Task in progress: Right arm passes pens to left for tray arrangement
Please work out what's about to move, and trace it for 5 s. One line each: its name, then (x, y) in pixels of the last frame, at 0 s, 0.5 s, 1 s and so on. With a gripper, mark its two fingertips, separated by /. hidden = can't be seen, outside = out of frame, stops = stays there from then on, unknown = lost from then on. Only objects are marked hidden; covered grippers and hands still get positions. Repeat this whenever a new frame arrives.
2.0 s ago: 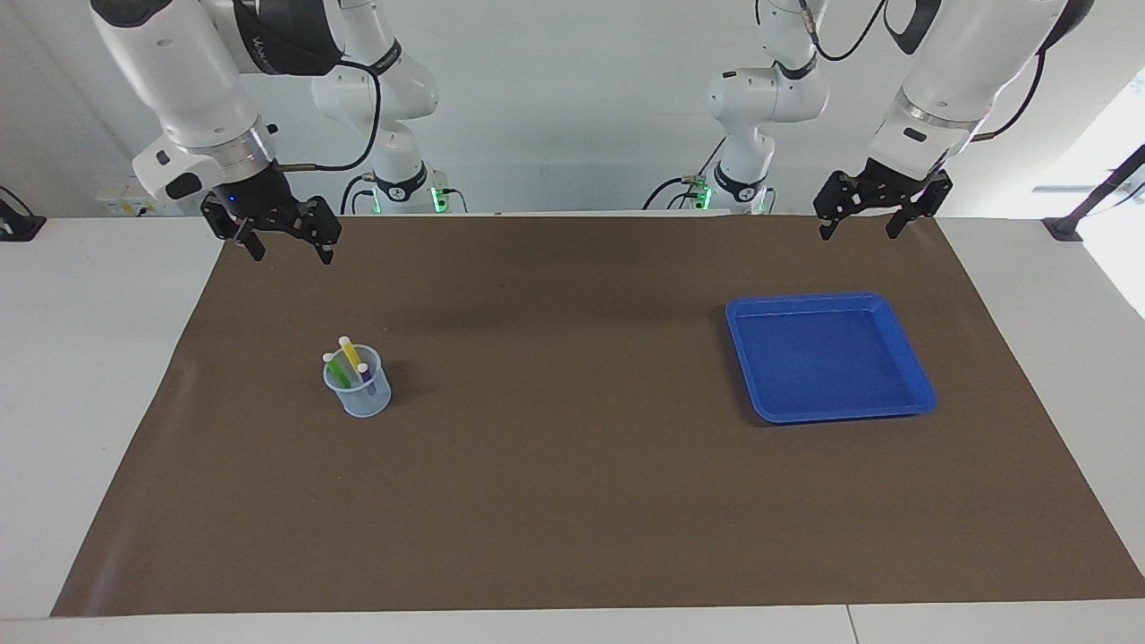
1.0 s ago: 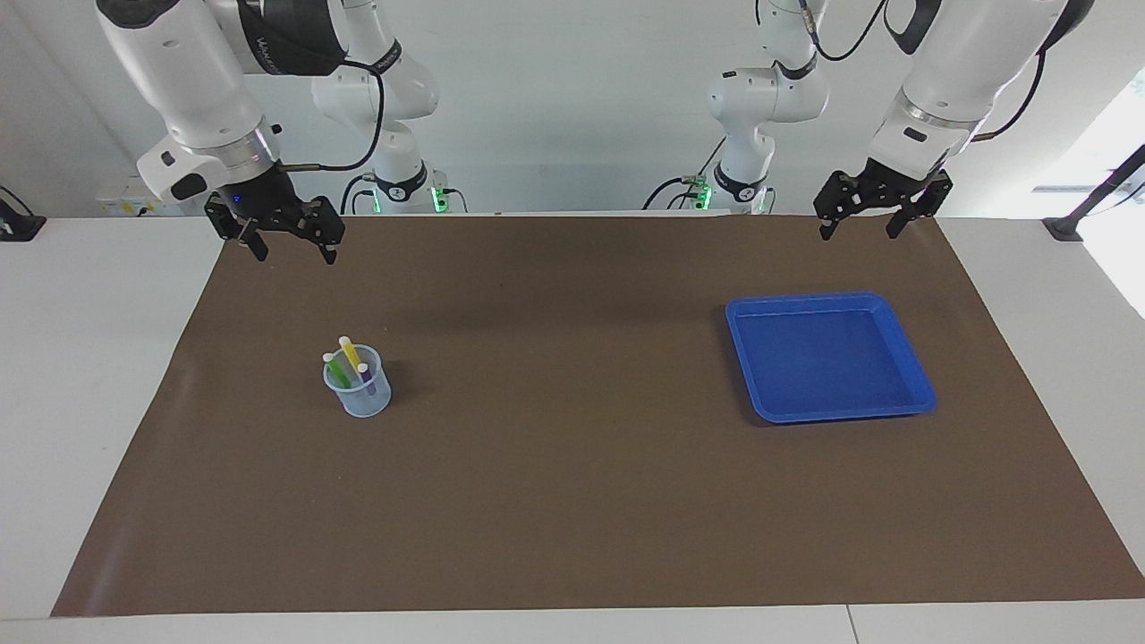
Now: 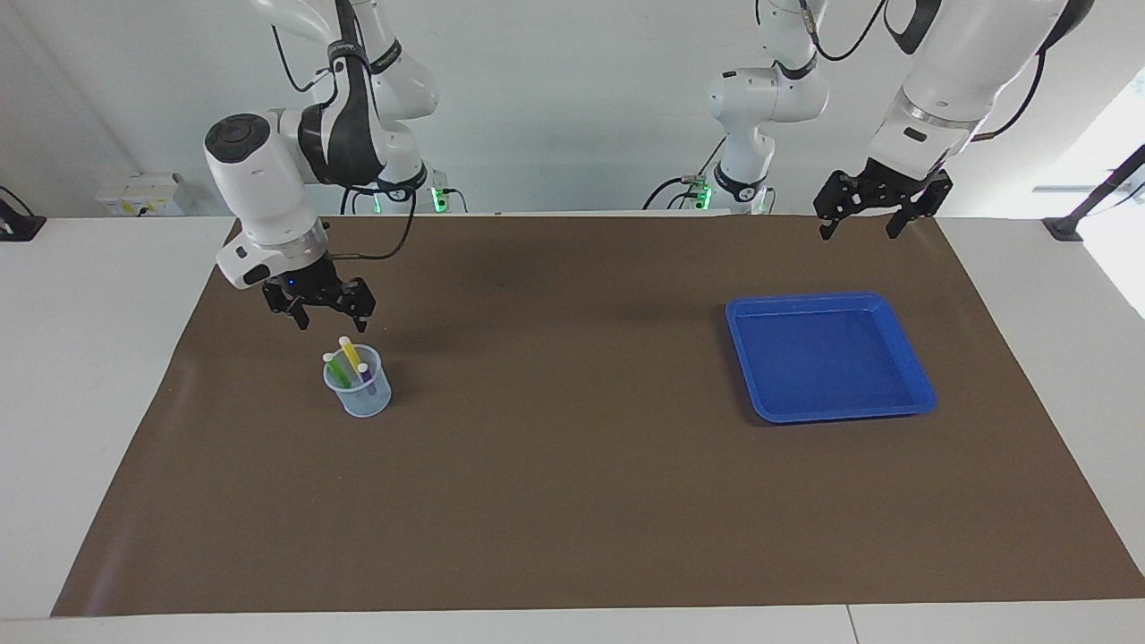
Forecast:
yellow pen: (358, 368) (358, 368) (356, 368) (351, 367) (341, 324) (406, 315) (480, 302) (588, 273) (635, 260) (653, 254) (655, 250)
robot's left gripper: (827, 236)/(889, 233) (827, 236)/(889, 233) (827, 236)/(889, 233) (826, 236)/(888, 233) (824, 236)/(886, 234) (801, 237)/(853, 228) (772, 251)/(791, 228) (735, 275)/(721, 235) (703, 284)/(681, 236) (665, 282)/(650, 237) (657, 279)/(646, 244)
robot's right gripper: (310, 331)/(363, 333) (324, 342)/(362, 344) (339, 345)/(349, 346) (327, 338)/(338, 338) (319, 298)/(330, 298) (395, 289)/(402, 289) (491, 270)/(495, 272) (567, 248)/(570, 253) (613, 235)/(617, 240) (626, 226)/(631, 230) (628, 224)/(633, 229)

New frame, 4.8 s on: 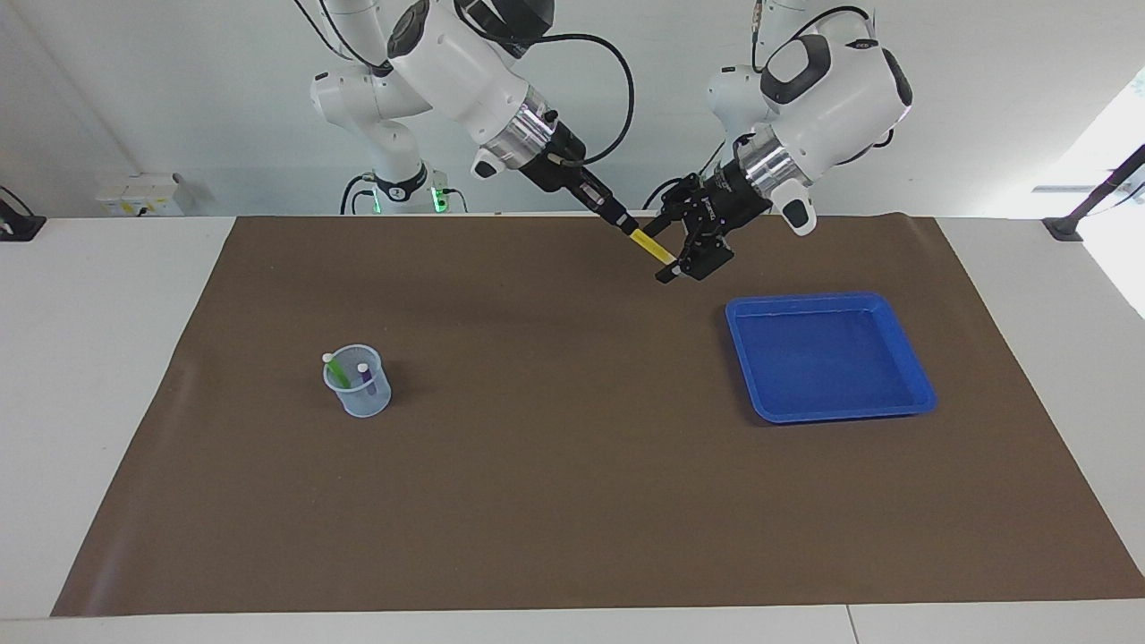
yellow pen: (655, 250) (655, 250) (652, 249) (653, 250) (654, 252) (688, 263) (729, 277) (784, 312) (799, 335) (795, 355) (793, 365)
robot's left gripper: (659, 281)/(647, 241) (658, 279)/(647, 245) (652, 269)/(647, 252) (650, 263)/(647, 255) (654, 266)/(651, 257) (673, 274)/(671, 266) (729, 289)/(730, 283) (781, 319)/(788, 317) (799, 354)/(808, 353) (789, 368)/(798, 368) (782, 369)/(806, 367)
robot's right gripper: (628, 224)/(633, 229) (628, 224)/(633, 229) (627, 228)/(632, 232) (627, 230)/(631, 234) (614, 227)/(631, 241) (565, 244)/(594, 265) (466, 269)/(508, 286) (391, 283)/(443, 295) (382, 273)/(438, 281) (375, 276)/(434, 280) (305, 276)/(368, 280)

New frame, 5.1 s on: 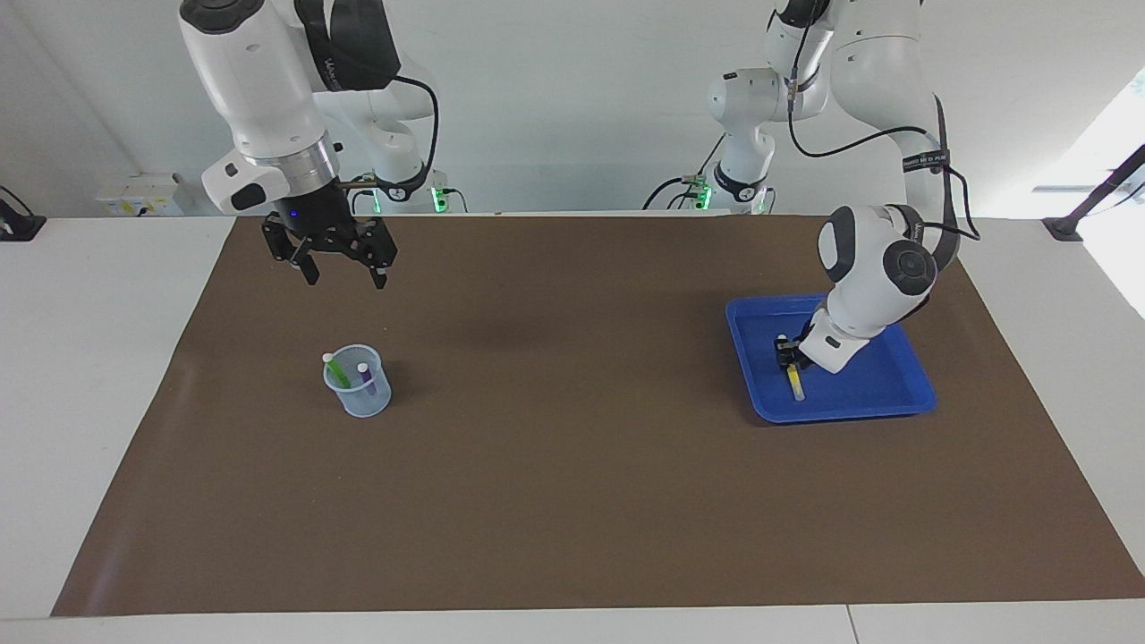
yellow pen: (793, 367) (811, 367) (823, 367) stops
green pen: (345, 379) (345, 379) (345, 379) (345, 379) (345, 379) (345, 379) (345, 379) (345, 379) (330, 350) (335, 313) (485, 294)
robot's left gripper: (778, 368)/(812, 366) (774, 368)/(820, 365) (775, 369)/(821, 366) (777, 370)/(823, 366) (788, 355)/(836, 352) (793, 321)/(841, 316) (783, 281)/(831, 273) (775, 274)/(823, 265) (772, 277)/(818, 267) (769, 279)/(811, 265) (764, 282)/(797, 263)
robot's right gripper: (288, 268)/(352, 271) (262, 222)/(327, 223) (264, 221)/(329, 222) (265, 236)/(330, 237) (287, 306)/(347, 304) (301, 351)/(354, 347) (312, 362)/(354, 359) (328, 364)/(338, 363) (313, 329)/(324, 328) (341, 290)/(352, 291) (480, 273)/(486, 276)

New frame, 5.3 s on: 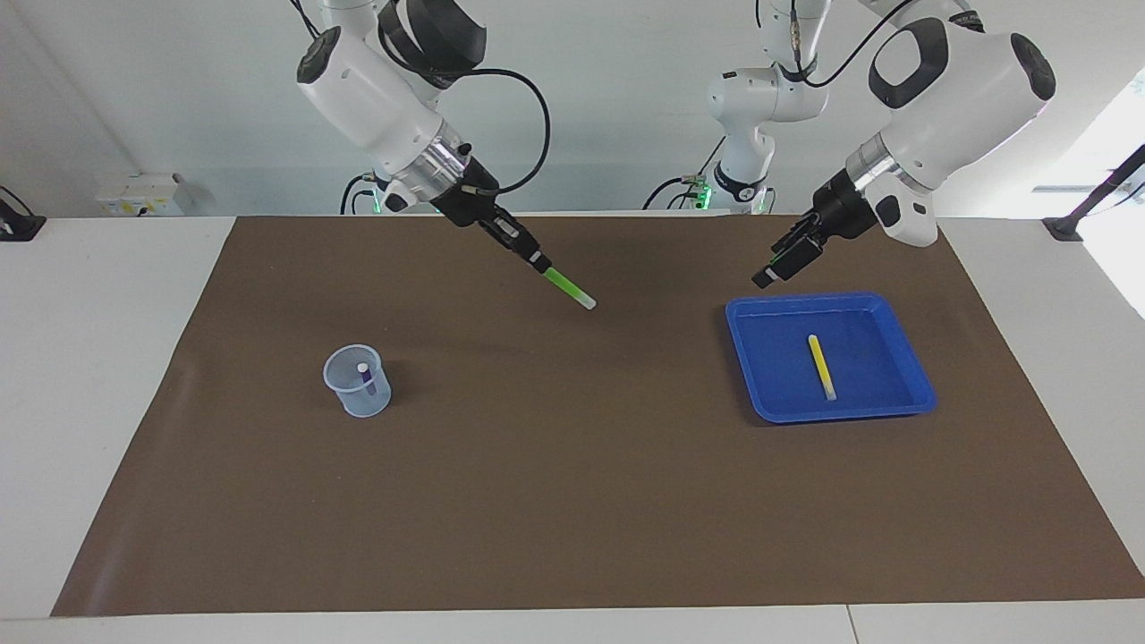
green pen: (565, 284) (645, 263) (675, 245) (676, 245) (676, 245) (675, 245) (675, 245) (676, 245) (677, 245) (679, 244) (726, 255)
robot's left gripper: (760, 285)/(779, 257) (736, 287)/(727, 244) (701, 295)/(683, 248) (697, 291)/(680, 244) (692, 287)/(677, 243) (677, 280)/(668, 247) (680, 268)/(671, 238) (675, 261)/(670, 245) (674, 255)/(672, 247) (676, 255)/(674, 247) (709, 266)/(709, 259)
robot's right gripper: (537, 265)/(542, 268) (625, 243)/(630, 248) (652, 225)/(658, 230) (652, 227)/(657, 232) (653, 226)/(658, 232) (653, 227)/(658, 232) (653, 227)/(658, 232) (653, 227)/(658, 233) (654, 227)/(659, 233) (603, 236)/(633, 259) (481, 269)/(525, 291)

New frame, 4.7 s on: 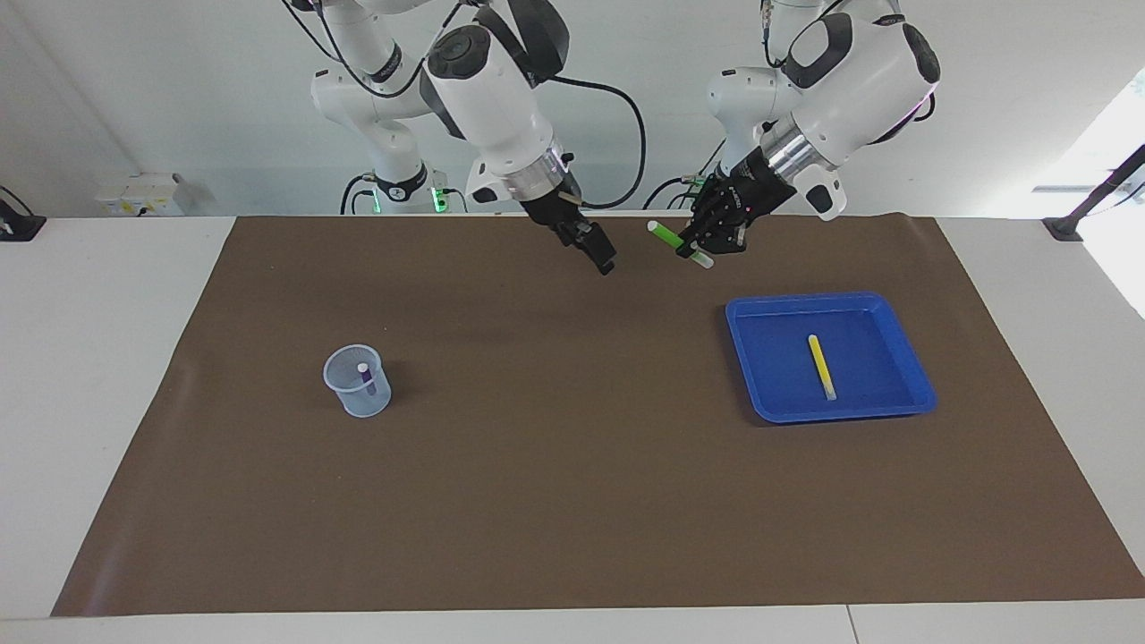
green pen: (680, 243) (745, 260) (809, 278) (849, 313) (857, 335) stops
purple pen: (369, 381) (369, 381) (369, 381) (369, 381) (369, 381) (369, 381) (364, 377) (370, 355) (439, 325) (553, 300) (627, 280)
robot's left gripper: (681, 257)/(679, 249) (730, 270)/(731, 264) (805, 286)/(810, 283) (852, 328)/(860, 326) (855, 341)/(863, 340) (852, 344)/(859, 343) (844, 343)/(864, 340) (836, 342)/(877, 336) (843, 340)/(885, 333) (838, 327)/(880, 314) (801, 304)/(815, 271)
robot's right gripper: (567, 245)/(603, 271) (440, 284)/(487, 303) (353, 319)/(408, 333) (340, 356)/(391, 366) (340, 365)/(387, 375) (344, 369)/(384, 377) (357, 375)/(367, 377) (347, 336)/(358, 338) (434, 304)/(442, 306) (558, 274)/(563, 278) (616, 257)/(620, 263)

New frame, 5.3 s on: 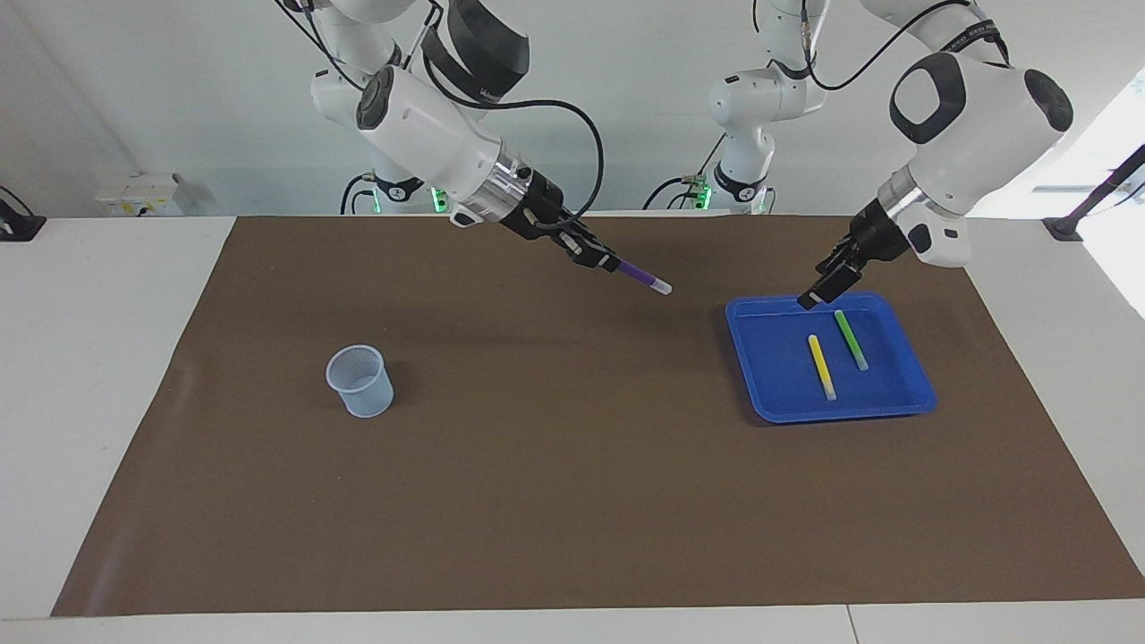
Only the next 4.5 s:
purple pen: (641, 276) (662, 261) (670, 256) stops
robot's left gripper: (772, 298)/(768, 257) (744, 291)/(716, 243) (694, 289)/(668, 241) (681, 282)/(659, 239) (665, 276)/(647, 235) (661, 274)/(649, 246) (661, 267)/(654, 248) (663, 264)/(659, 255) stops
robot's right gripper: (630, 248)/(634, 254) (638, 242)/(642, 249) (644, 238)/(648, 244) (643, 240)/(647, 246) (644, 240)/(648, 246) (644, 241)/(648, 247) (644, 240)/(649, 246) (644, 239)/(649, 245) (644, 239)/(649, 245) (589, 251)/(618, 273)

